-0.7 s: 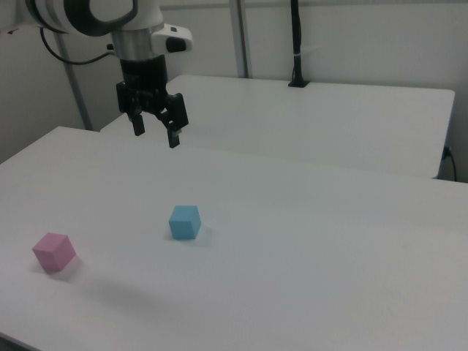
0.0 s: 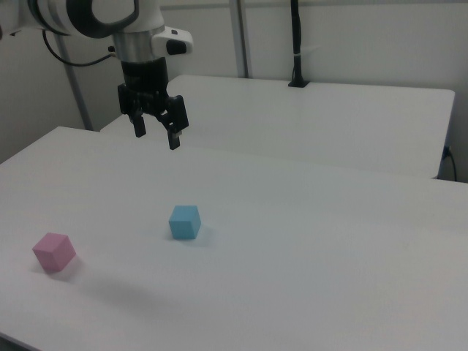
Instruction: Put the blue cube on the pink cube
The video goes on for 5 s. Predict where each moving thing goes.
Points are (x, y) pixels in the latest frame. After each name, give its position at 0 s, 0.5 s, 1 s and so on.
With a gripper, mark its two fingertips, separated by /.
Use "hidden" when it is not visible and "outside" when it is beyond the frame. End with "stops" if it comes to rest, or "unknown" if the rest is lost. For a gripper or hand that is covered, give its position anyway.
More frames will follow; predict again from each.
blue cube: (185, 222) (185, 222) (185, 221) (183, 221) (181, 221) (148, 208) (82, 182) (58, 195) (50, 221) (46, 228) (44, 229)
gripper: (175, 149)/(143, 138) (175, 148)/(143, 137) (195, 172)/(156, 169) (200, 213)/(166, 212) (196, 222)/(165, 221) (183, 205)/(164, 203) (97, 172)/(76, 171) (37, 209)/(19, 209) (51, 228)/(34, 226) (48, 231)/(31, 229) (64, 219)/(37, 217)

